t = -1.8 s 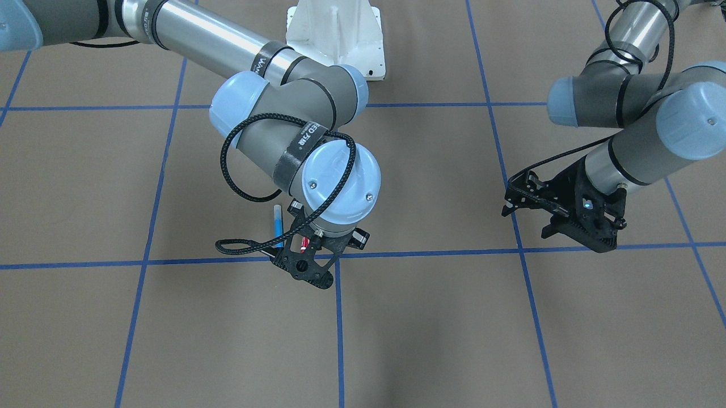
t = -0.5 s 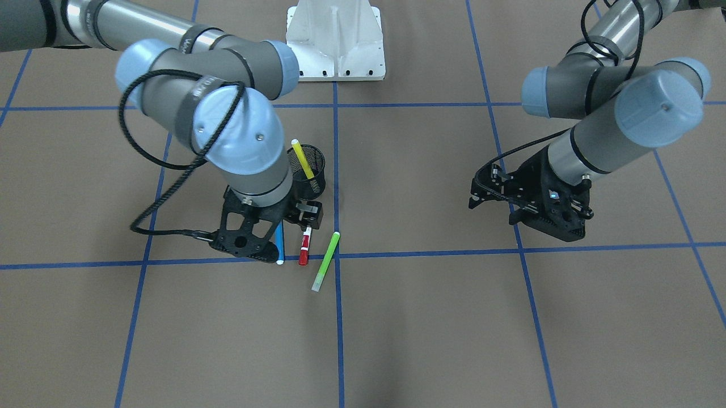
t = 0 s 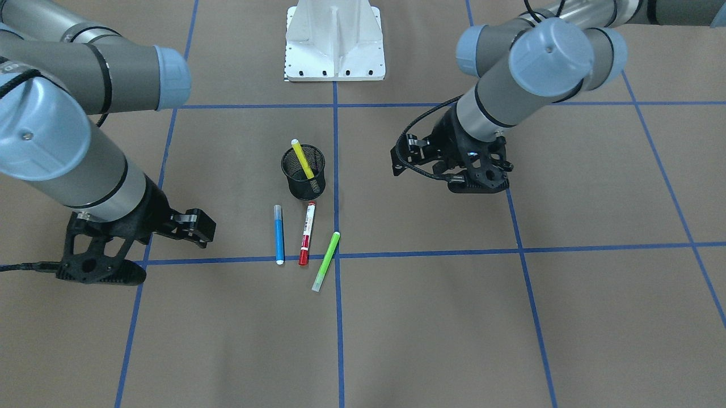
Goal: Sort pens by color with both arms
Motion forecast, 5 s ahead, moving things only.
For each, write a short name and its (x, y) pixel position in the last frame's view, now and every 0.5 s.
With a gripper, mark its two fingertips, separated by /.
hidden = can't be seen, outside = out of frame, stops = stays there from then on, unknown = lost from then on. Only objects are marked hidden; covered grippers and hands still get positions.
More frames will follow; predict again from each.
robot's left gripper: (433, 172)/(396, 171) (401, 135)/(362, 143) (368, 150)/(331, 162) (357, 165)/(319, 172) (334, 145)/(297, 152) (324, 147)/(290, 154) (319, 145)/(287, 152) (315, 137)/(284, 143) (313, 136)/(285, 141) (310, 137)/(289, 141) (306, 138)/(295, 140)
robot's right gripper: (204, 242)/(152, 239) (166, 242)/(109, 246) (162, 241)/(105, 248) (163, 242)/(106, 248) (164, 241)/(108, 248) stops

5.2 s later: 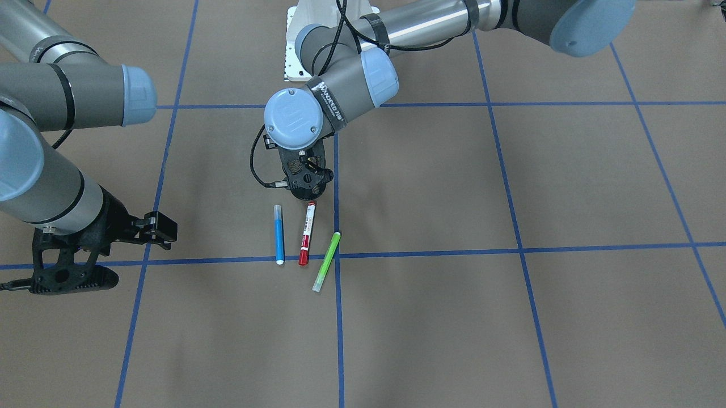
yellow highlighter: hidden hidden hidden (323, 177) (350, 223) (375, 267) (363, 260) (353, 254) stops
robot's left gripper: (306, 138)/(296, 140) (302, 135)/(294, 136) (305, 128)/(296, 129) (323, 139)/(313, 139) (364, 179)/(355, 178) (382, 233)/(373, 231) (367, 228)/(358, 227) (365, 222)/(347, 218) (411, 229)/(365, 221) (554, 251)/(504, 244) (707, 249)/(655, 234)
robot's right gripper: (168, 244)/(113, 250) (169, 245)/(114, 251) (169, 246)/(114, 253) (168, 246)/(113, 252) (167, 245)/(113, 252) (166, 246)/(111, 253) (157, 248)/(101, 254) (149, 247)/(93, 253) (133, 259)/(74, 266) (82, 277)/(19, 288) (30, 282)/outside

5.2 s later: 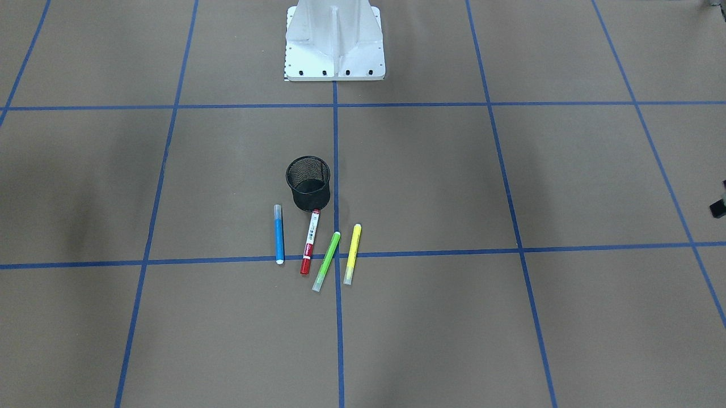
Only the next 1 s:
robot's left gripper: outside/(712, 215) outside outside

